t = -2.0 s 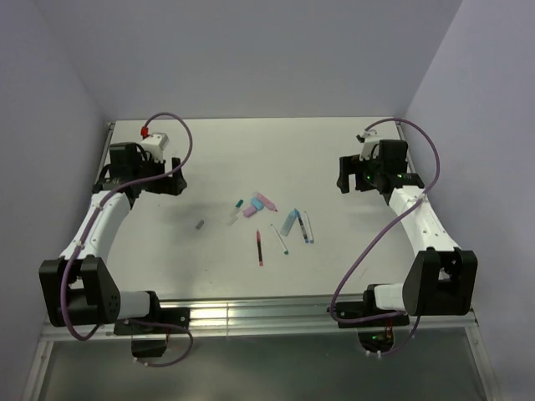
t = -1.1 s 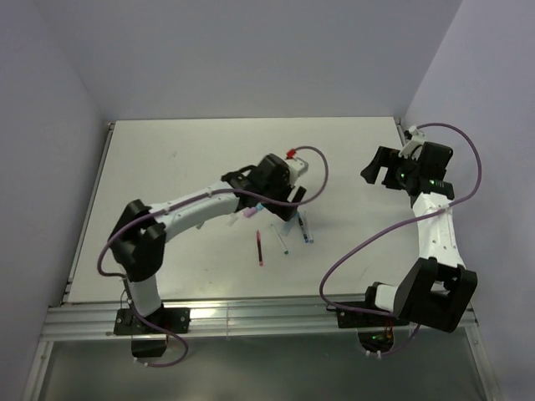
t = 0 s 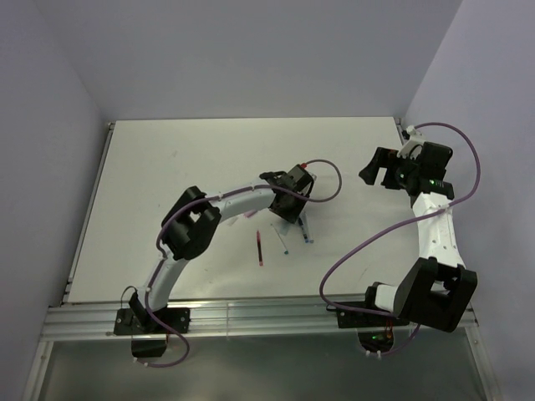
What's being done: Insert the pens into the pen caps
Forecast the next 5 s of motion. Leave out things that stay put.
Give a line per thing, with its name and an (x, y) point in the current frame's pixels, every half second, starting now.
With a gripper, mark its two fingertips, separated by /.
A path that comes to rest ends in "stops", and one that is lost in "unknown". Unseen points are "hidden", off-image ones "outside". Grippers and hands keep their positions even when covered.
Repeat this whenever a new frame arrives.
light blue highlighter body: (287, 222) (284, 221) (289, 193) (285, 148) (287, 141) (292, 146) (299, 152) (307, 158) (335, 163) stops
robot's left gripper: (282, 215)/(292, 221) (283, 214)/(289, 217) (288, 185)/(295, 187) (275, 126)/(281, 125) (284, 138)/(289, 135) (289, 142)/(294, 140) (290, 143)/(295, 140) (239, 136)/(263, 141) (236, 176)/(242, 191) (258, 202)/(254, 211) (261, 205)/(256, 213)
robot's right gripper: (361, 174)/(384, 177) (360, 174)/(383, 177) (353, 167)/(373, 169) (316, 158)/(333, 155) (290, 157)/(307, 155) (285, 154)/(296, 153) (291, 155)/(291, 155) (310, 167)/(313, 167) (333, 171)/(336, 171) (334, 173)/(337, 173) (338, 174)/(341, 173)

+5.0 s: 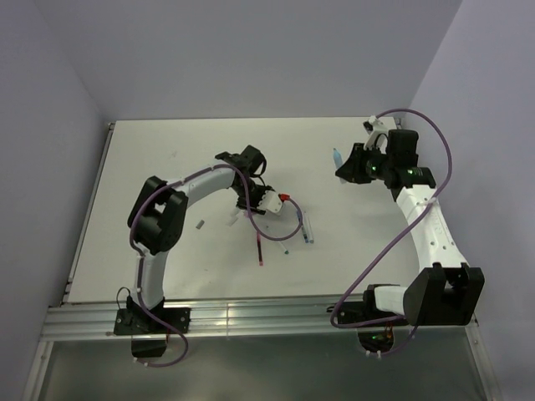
light blue highlighter body: (339, 165) (340, 167) (339, 167) (336, 159) (332, 152) (323, 137) (257, 151) (253, 161) (257, 161) (258, 160) (262, 160)
light blue highlighter cap: hidden hidden hidden hidden hidden (227, 115) (233, 115) (243, 128) (243, 135) (247, 141) (254, 145)
robot's left gripper: (260, 205)/(256, 214) (262, 201)/(257, 210) (260, 203)/(255, 211) (262, 205)/(261, 206) (248, 132)/(250, 133) (224, 111)/(225, 108) (229, 112)/(229, 109) (239, 125)/(241, 122) (239, 132)/(240, 129) (244, 139)/(246, 137) (250, 142)/(251, 139)
robot's right gripper: (337, 173)/(340, 173) (338, 174)/(341, 174) (338, 175)/(341, 175) (339, 175)/(342, 175) (338, 167)/(341, 166) (328, 147)/(332, 144) (263, 162)/(266, 159) (259, 171)/(263, 169) (263, 170)/(266, 168) (265, 172)/(268, 170) (269, 172)/(272, 171)

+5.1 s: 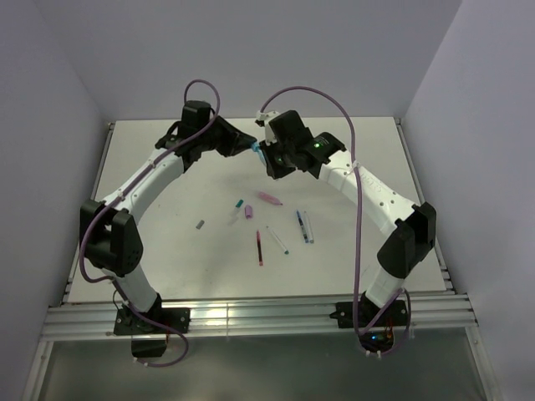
light blue highlighter body: (263, 160) (264, 161) (268, 158) (268, 148) (268, 134) (269, 129) (271, 119) (274, 106) (279, 83) (278, 98) (276, 127)
light blue highlighter cap: (255, 146) (257, 148) (260, 145) (261, 134) (262, 119) (264, 113) (265, 104) (268, 91) (275, 66) (270, 80) (266, 107)
robot's left gripper: (252, 143)/(254, 141) (254, 145)/(256, 142) (259, 147)/(261, 145) (260, 137)/(262, 134) (260, 115)/(262, 113) (261, 111)/(263, 109) (263, 101)/(265, 99) (265, 96)/(267, 94) (266, 109)/(276, 100) (238, 114)/(246, 103) (218, 118)/(215, 119)
robot's right gripper: (269, 173)/(272, 171) (269, 173)/(273, 172) (271, 171)/(274, 170) (270, 160)/(273, 159) (269, 140)/(272, 139) (270, 136)/(273, 135) (269, 124)/(273, 124) (271, 119)/(275, 118) (277, 97)/(281, 96) (276, 104)/(279, 102) (275, 133)/(275, 131)

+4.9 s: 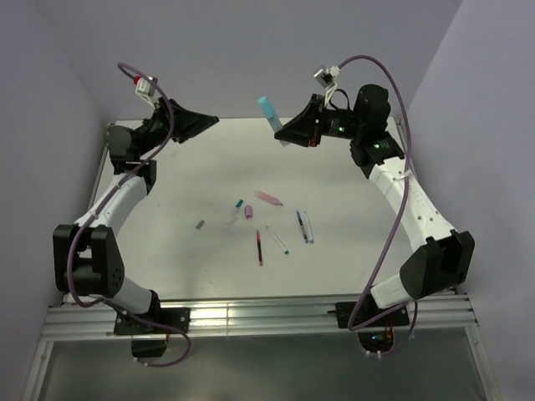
light blue highlighter body: (277, 126) (272, 131) (261, 133) (257, 129) (249, 125) (208, 126) (165, 178) (158, 181) stops
light blue highlighter cap: (267, 107) (261, 110) (250, 112) (247, 107) (241, 103) (203, 108) (164, 164) (159, 168) stops
robot's left gripper: (217, 118)/(215, 118) (228, 118)/(223, 120) (251, 124)/(246, 127) (257, 124)/(254, 125) (256, 121)/(256, 121) (206, 116)/(207, 116) (161, 190)/(162, 189) (159, 180)/(160, 179) (158, 178)/(164, 176) (141, 164)/(159, 160) (130, 120)/(158, 122)
robot's right gripper: (275, 134)/(276, 132) (270, 139)/(270, 138) (258, 141)/(257, 140) (253, 138)/(253, 137) (253, 137)/(251, 135) (271, 145)/(280, 144) (272, 152)/(283, 150) (272, 153)/(282, 150) (272, 153)/(282, 151) (273, 156)/(284, 153) (286, 168)/(305, 159)

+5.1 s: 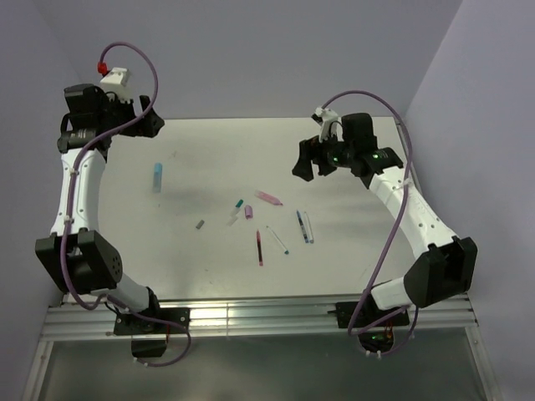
pink highlighter body: (268, 198) (268, 198) (268, 198) (268, 195) (268, 193) (265, 193) (252, 204) (243, 213) (241, 217) (243, 221) (246, 225)
robot's left gripper: (136, 118)/(163, 122) (157, 130)/(178, 132) (160, 141)/(180, 143) (162, 140)/(181, 142) (165, 141)/(183, 144) (176, 145)/(189, 159) (204, 180)/(202, 200) (227, 195)/(221, 212) (237, 200)/(231, 211) (239, 207)/(237, 210) (239, 210)/(238, 211)
robot's right gripper: (292, 172)/(311, 162) (272, 176)/(282, 167) (259, 195)/(266, 186) (263, 202)/(270, 192) (267, 205)/(270, 200) (264, 182)/(268, 178) (251, 207)/(253, 203) (242, 220)/(243, 216) (241, 221)/(242, 218) (240, 224)/(244, 218) (243, 224)/(245, 222)

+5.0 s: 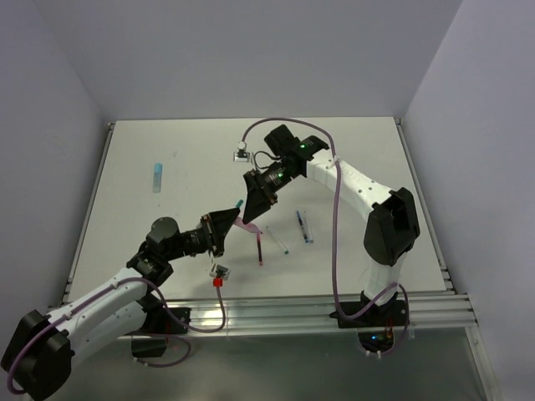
pink highlighter body: (246, 225) (247, 227) (247, 228) (258, 207) (273, 181) (293, 163) (310, 148) (312, 147) (312, 149) (316, 148) (318, 148)
robot's left gripper: (238, 210)/(238, 211) (241, 210)/(240, 211) (243, 212)/(242, 212) (240, 196)/(237, 201) (213, 138)/(211, 160) (244, 202)/(236, 214) (251, 205)/(243, 215) (248, 203)/(240, 213) (251, 207)/(243, 216) (253, 205)/(246, 212) (253, 208)/(249, 211)
robot's right gripper: (243, 223)/(245, 221) (245, 231)/(245, 231) (245, 233)/(246, 233) (247, 228)/(247, 228) (273, 186)/(274, 186) (305, 156)/(307, 156) (308, 154)/(309, 154) (309, 154)/(310, 154) (310, 154)/(311, 155) (314, 154)/(315, 154) (316, 154)/(317, 155)

